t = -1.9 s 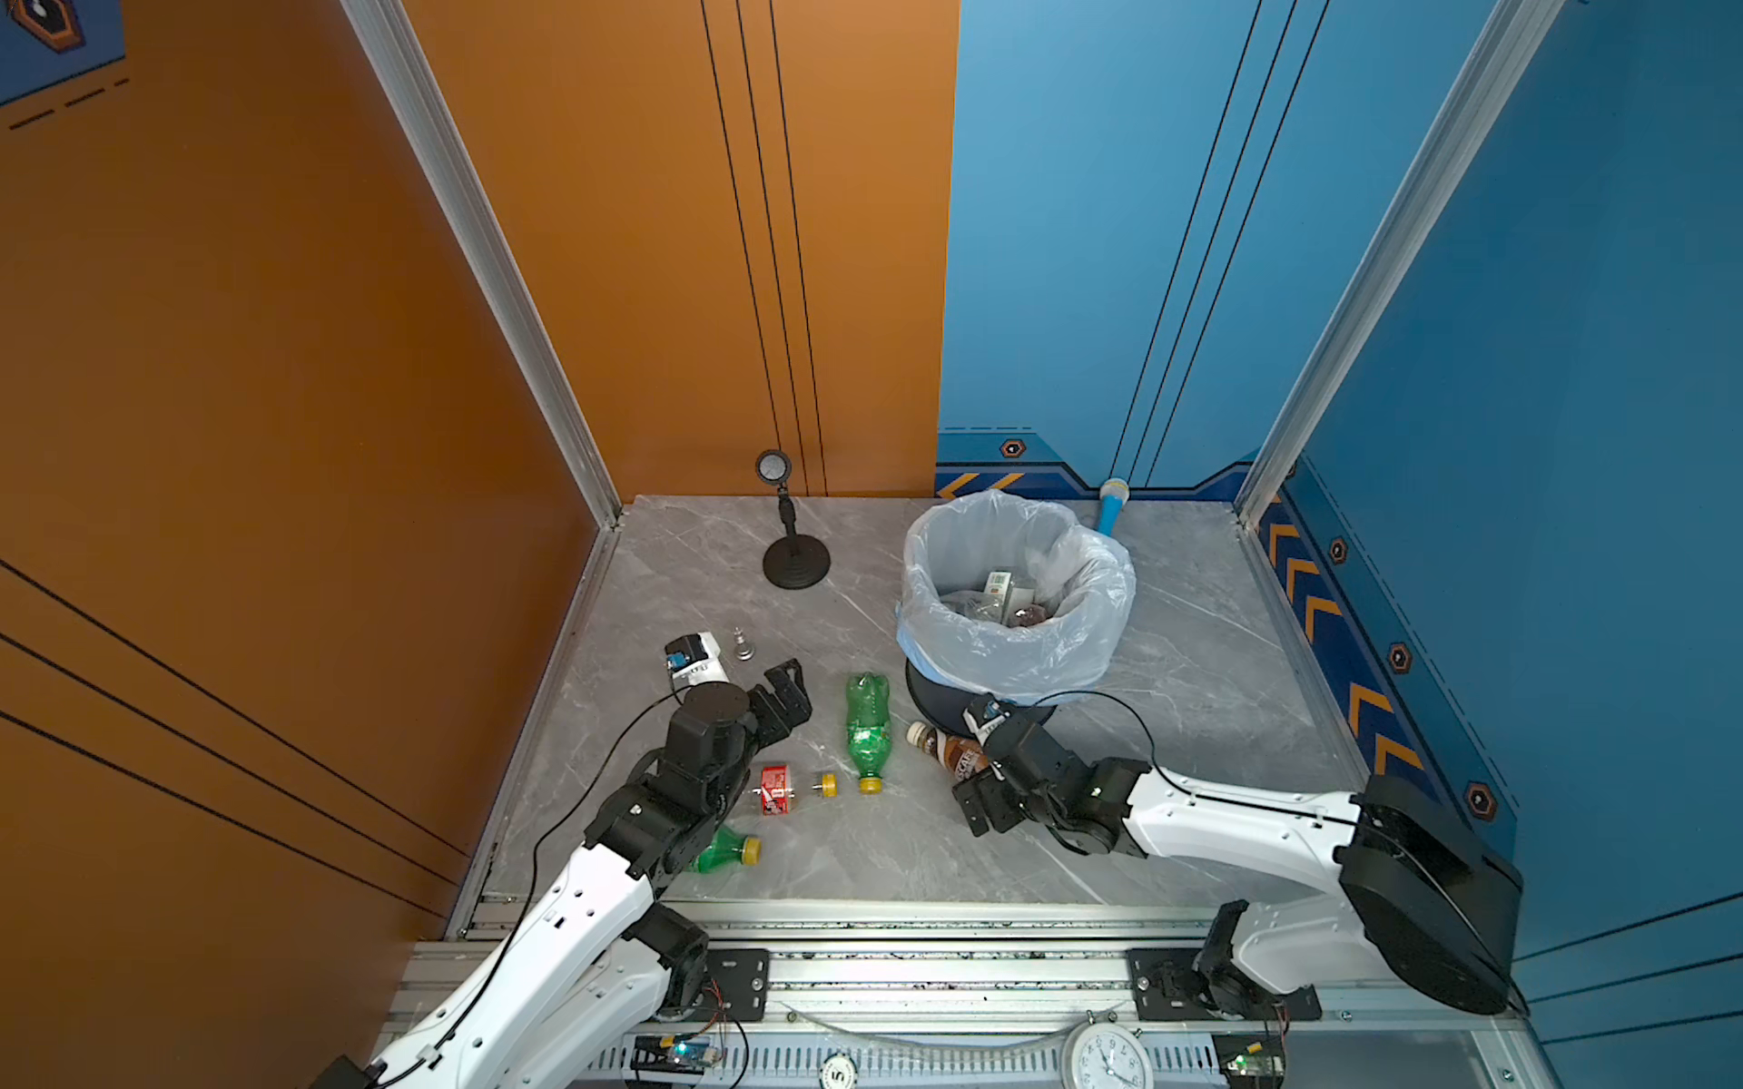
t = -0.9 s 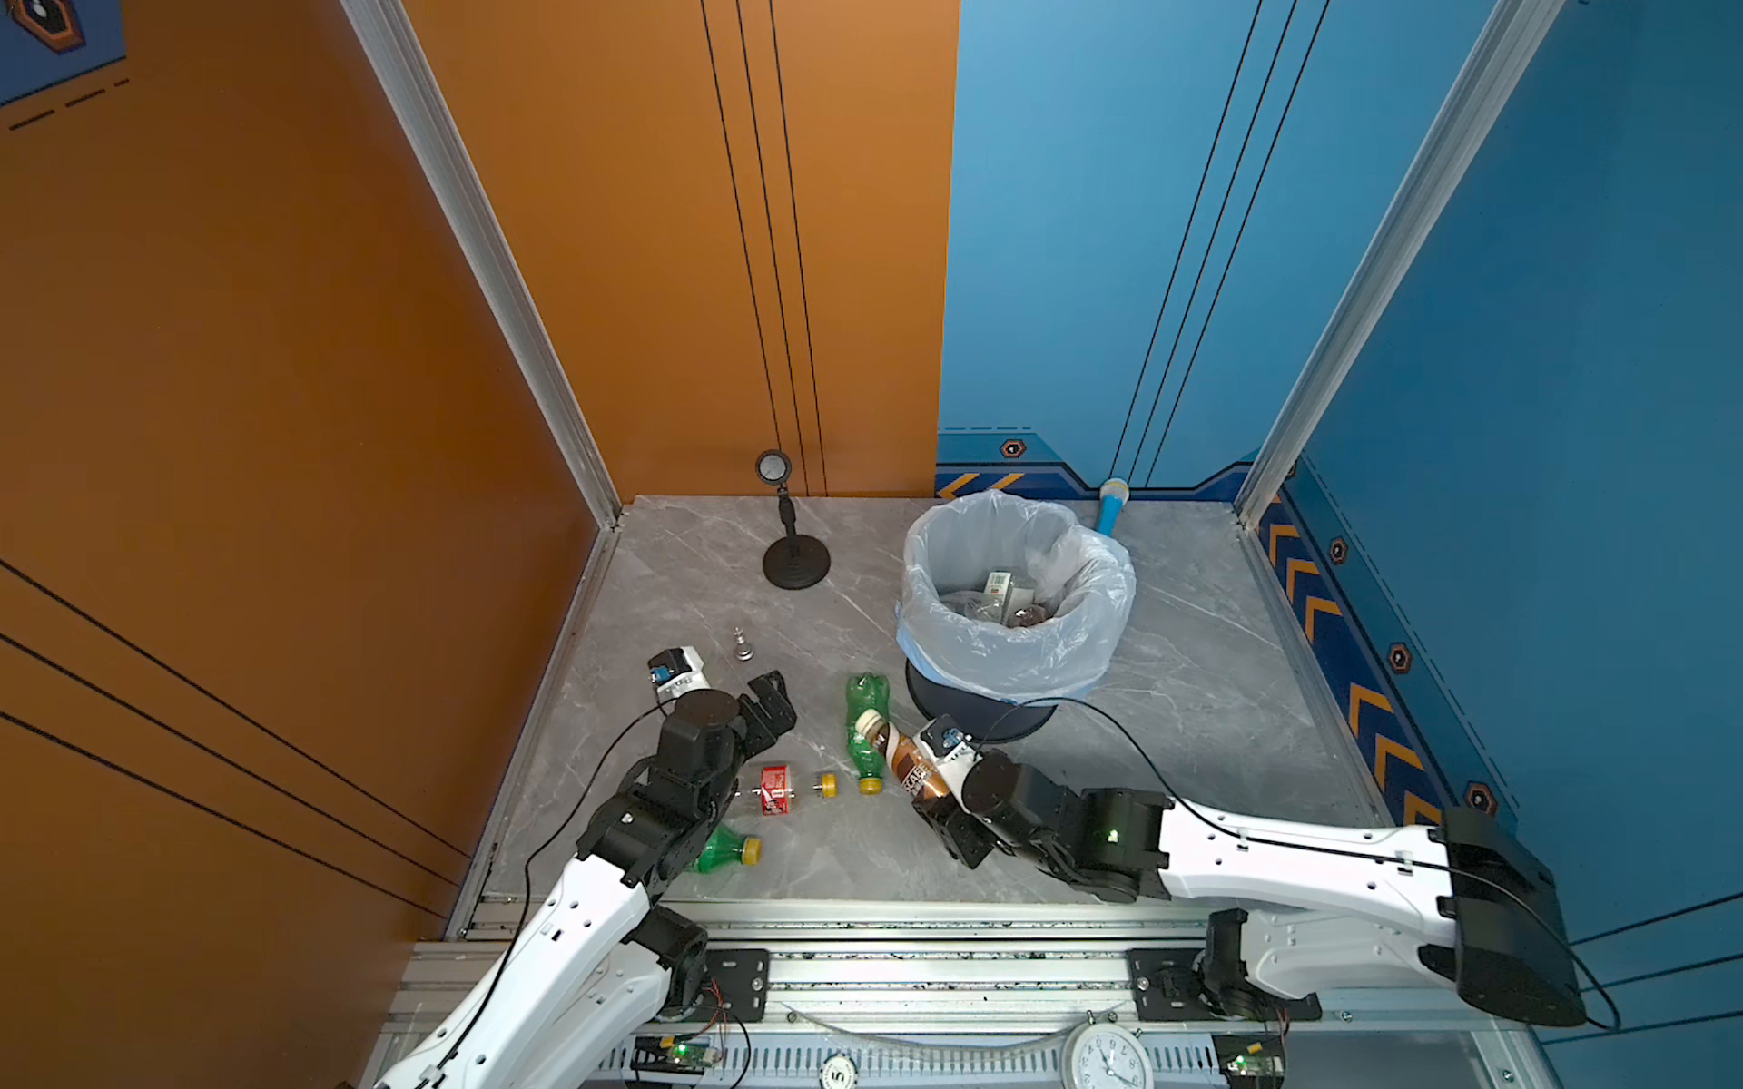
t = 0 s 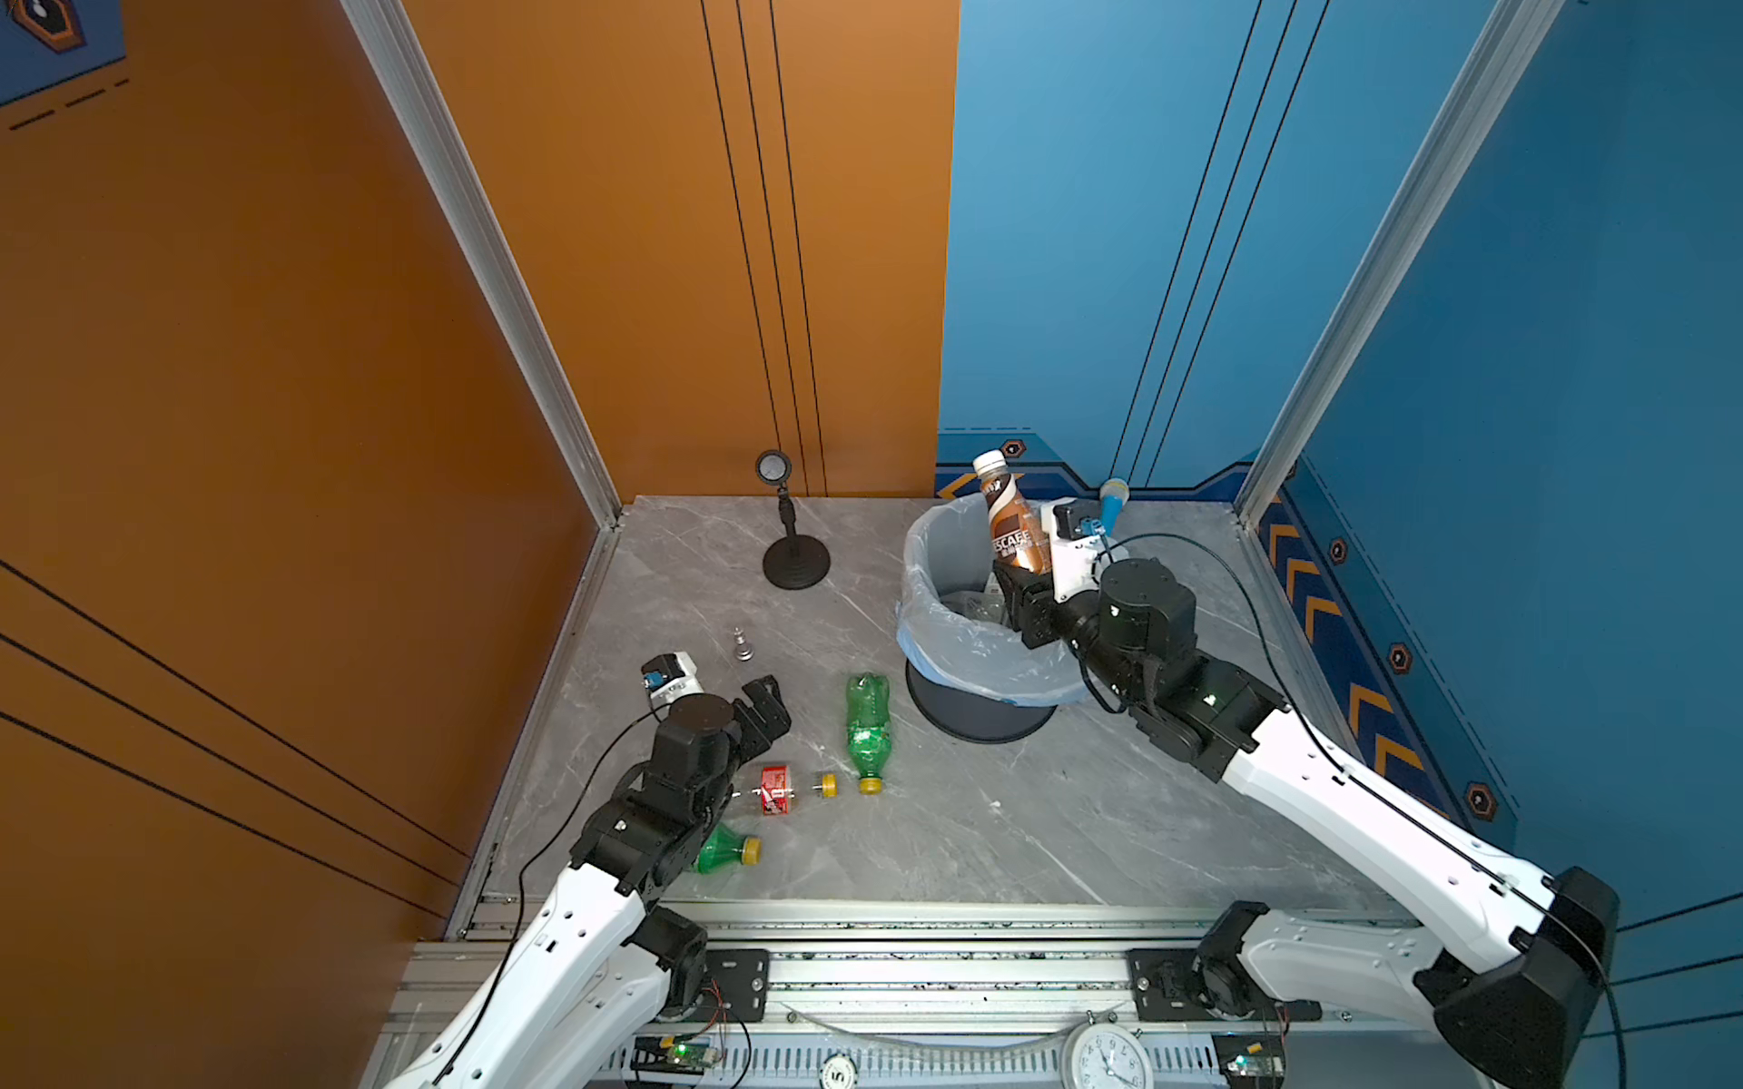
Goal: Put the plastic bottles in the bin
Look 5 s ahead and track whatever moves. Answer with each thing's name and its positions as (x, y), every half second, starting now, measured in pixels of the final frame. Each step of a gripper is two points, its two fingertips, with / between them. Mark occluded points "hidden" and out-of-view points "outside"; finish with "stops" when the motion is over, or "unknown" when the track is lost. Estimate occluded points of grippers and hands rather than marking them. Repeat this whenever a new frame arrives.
brown drink bottle: (1013, 525) (994, 571) stops
green bottle with yellow cap: (869, 730) (869, 730) (869, 730) (869, 730) (869, 730) (864, 707) (844, 666) (867, 567) (958, 515) (1016, 566) (1027, 580)
robot's left gripper: (714, 716)/(772, 681) (719, 718)/(777, 683) (740, 723)/(798, 691) (803, 708)/(867, 690) (830, 717)/(892, 707) (851, 719)/(888, 712) (811, 643)/(847, 635) (852, 541)/(890, 540) (963, 479)/(1000, 486) (927, 482)/(998, 493) (788, 647)/(856, 639)
robot's right gripper: (998, 564)/(1040, 550) (1003, 548)/(1077, 531) (1087, 640)/(1159, 638) (1091, 650)/(1161, 656) (1099, 647)/(1169, 654) (1107, 645)/(1177, 654) (1107, 644)/(1177, 654) (1104, 644)/(1172, 654) (1113, 642)/(1181, 652) (1116, 642)/(1183, 653) (1093, 649)/(1159, 657)

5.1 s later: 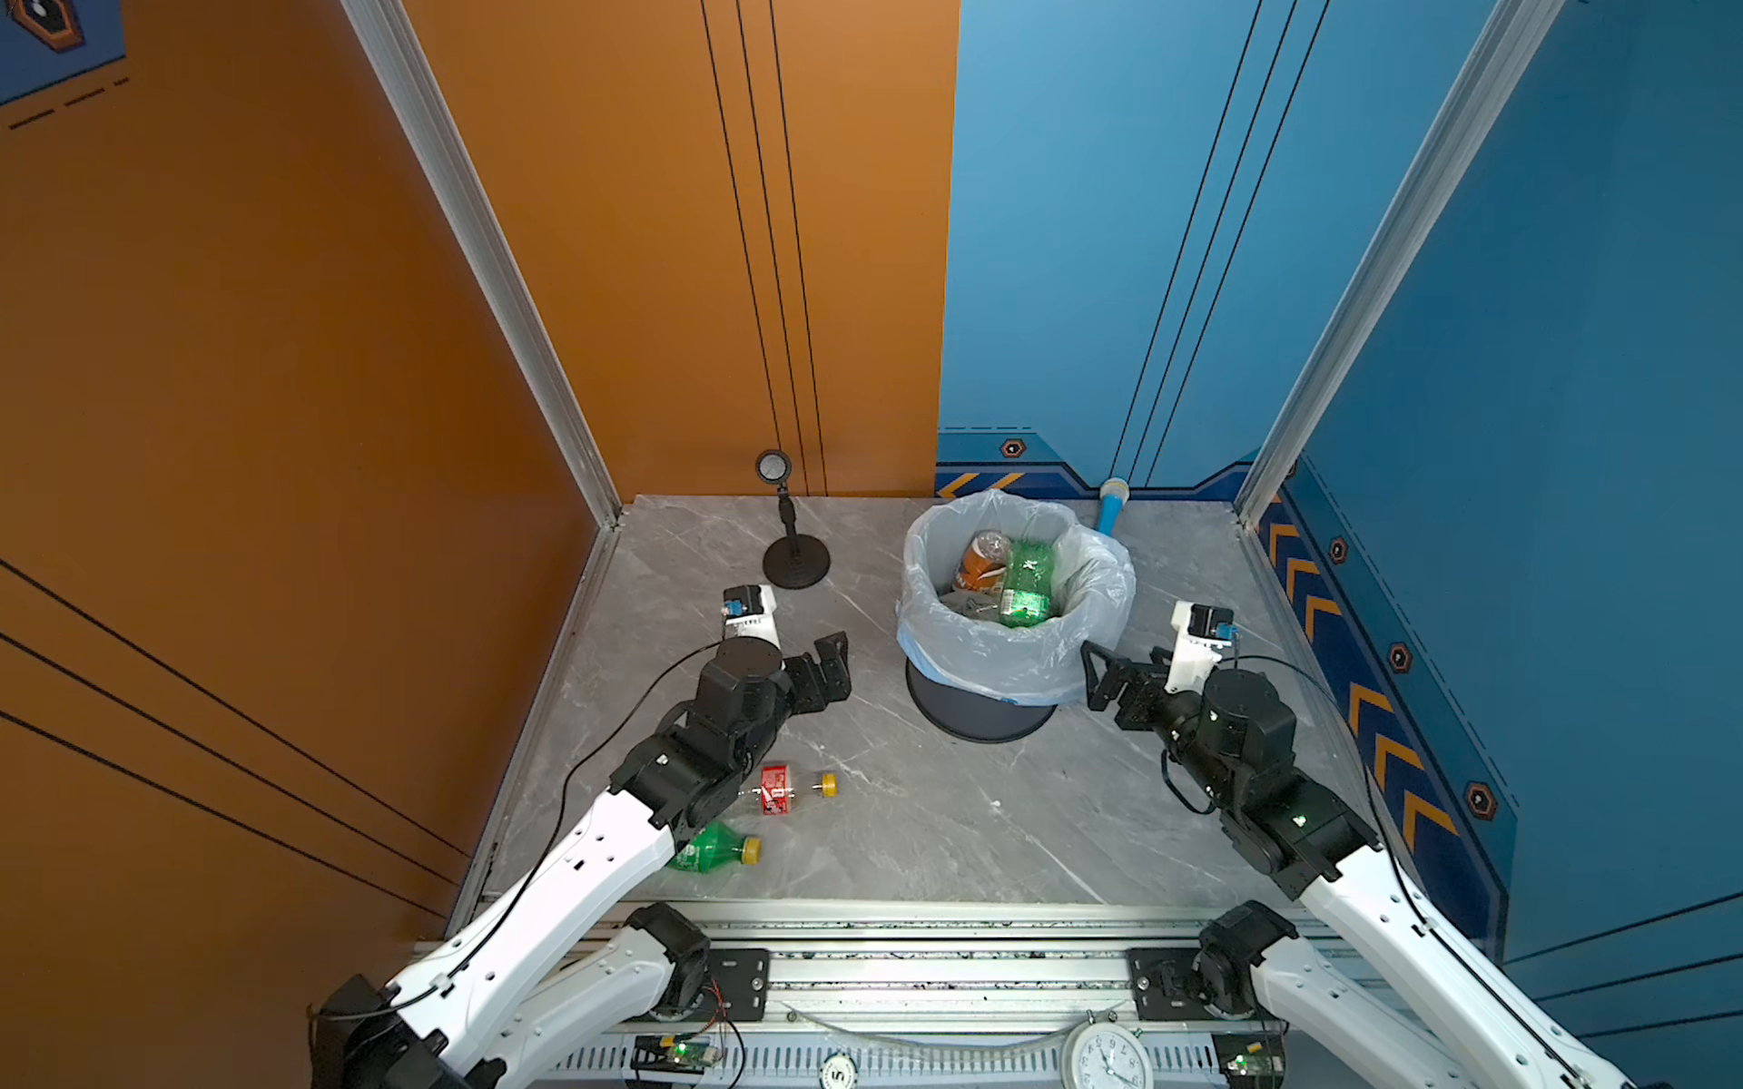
clear bottle with red label: (771, 787) (771, 787) (771, 787) (771, 787) (778, 780) (837, 750) (909, 672) (1018, 532) (1027, 511) (979, 570) (967, 585)
robot's left gripper: (777, 649)/(845, 639) (719, 664)/(786, 641) (672, 685)/(737, 652) (662, 693)/(725, 656) (664, 699)/(725, 661) (679, 699)/(736, 660) (690, 697)/(744, 658) (693, 698)/(747, 659) (695, 701)/(749, 661) (695, 712)/(749, 672) (693, 751)/(745, 699)
robot's right gripper: (1084, 647)/(1150, 652) (903, 725)/(958, 672) (797, 801)/(832, 732) (761, 810)/(789, 742) (766, 801)/(783, 761) (818, 750)/(843, 712) (876, 731)/(909, 695) (1011, 531)/(1057, 520) (1011, 514)/(1055, 510) (990, 507)/(1064, 500) (1089, 583)/(1162, 591)

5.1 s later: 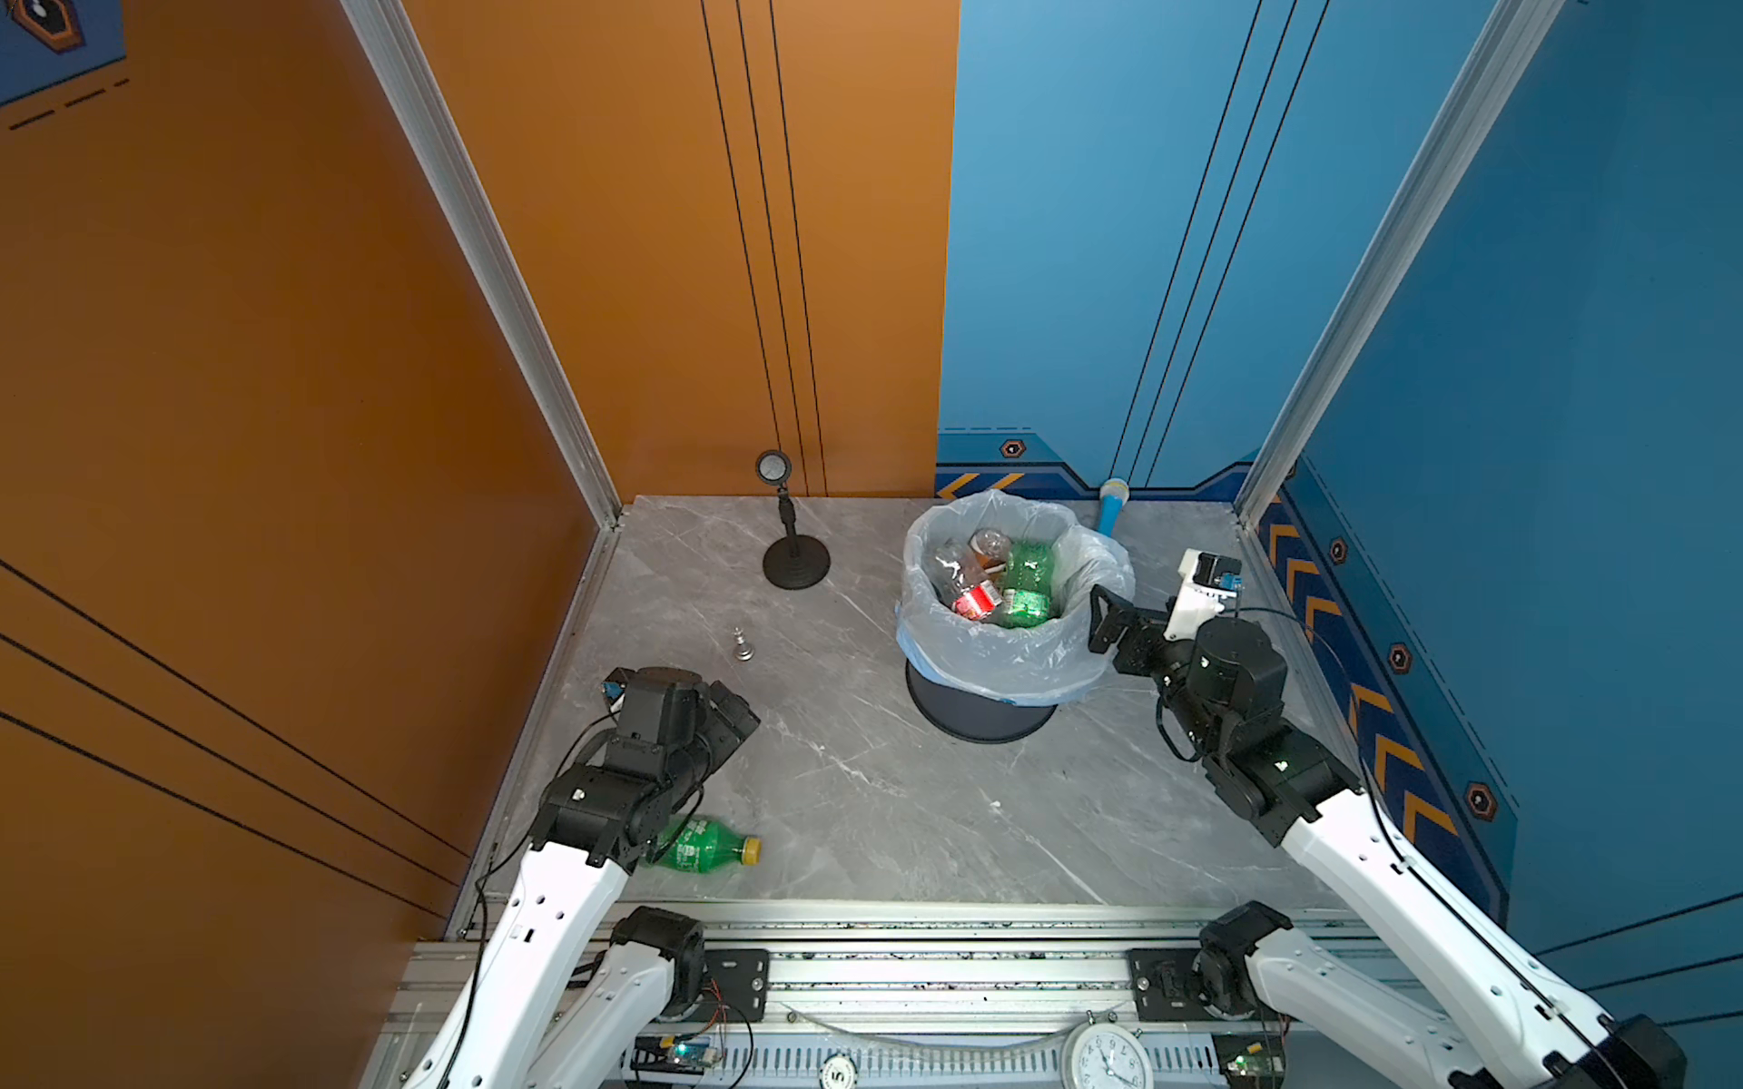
green bottle with yellow cap: (689, 844) (689, 844) (692, 839) (712, 800) (761, 678) (899, 537) (973, 494) (1007, 511) (1001, 552) stops
robot's left gripper: (692, 759)/(744, 703) (655, 858)/(711, 789) (661, 869)/(712, 801) (700, 833)/(726, 798) (732, 711)/(758, 684) (893, 531)/(931, 521) (963, 492)/(1001, 487) (974, 504)/(1046, 493) (921, 502)/(999, 504) (799, 635)/(878, 652) (626, 706)/(702, 685)
robot's right gripper: (1095, 590)/(1167, 601) (1097, 587)/(1163, 602) (1105, 583)/(1168, 601) (1106, 582)/(1168, 601) (1112, 584)/(1173, 602) (1128, 592)/(1190, 612) (1128, 599)/(1191, 619) (1137, 604)/(1201, 624) (1137, 607)/(1202, 628) (1159, 663)/(1231, 687) (1147, 685)/(1224, 698)

